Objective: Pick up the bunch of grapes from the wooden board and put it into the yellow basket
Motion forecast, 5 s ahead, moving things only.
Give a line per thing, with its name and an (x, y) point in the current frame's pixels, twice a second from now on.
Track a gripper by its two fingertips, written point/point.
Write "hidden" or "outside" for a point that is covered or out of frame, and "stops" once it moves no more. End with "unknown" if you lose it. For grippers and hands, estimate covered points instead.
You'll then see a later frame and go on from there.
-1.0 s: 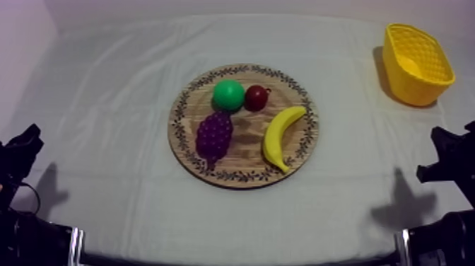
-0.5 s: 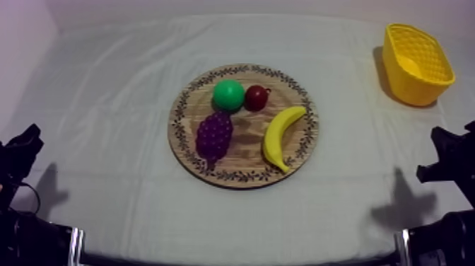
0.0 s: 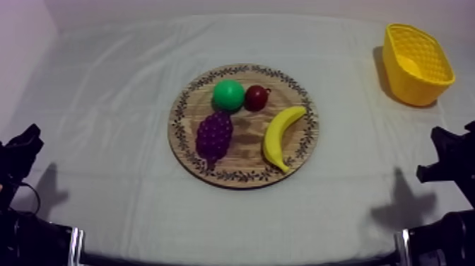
purple grape bunch: (215, 137) (215, 137) (215, 137) (215, 137) (215, 137) (215, 137) (215, 137) (215, 137) (214, 138) (219, 135) (260, 105)
robot's right gripper: (443, 138)/(443, 138) (444, 140)/(444, 140) (452, 96)/(452, 96) (423, 8)/(423, 8) outside (277, 41)/(282, 41) (232, 83)/(281, 69) (213, 118)/(258, 99) (207, 132)/(250, 113) (212, 136)/(244, 119) (244, 104)/(278, 86)

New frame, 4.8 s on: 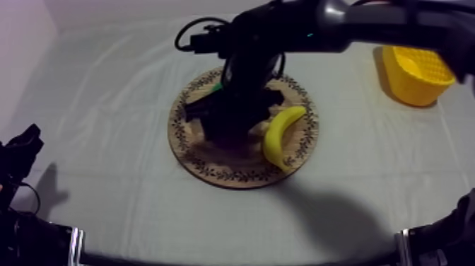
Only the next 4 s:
purple grape bunch: (226, 129) (312, 69) (388, 23) (417, 38) (413, 62) (410, 66) stops
robot's right gripper: (224, 129)/(257, 110) (301, 42)/(336, 34) (391, 24)/(421, 29) (408, 37)/(438, 47) (408, 41)/(446, 52) (432, 60)/(451, 63) (465, 97)/(467, 97) (440, 135)/(441, 135) (438, 139)/(438, 139)

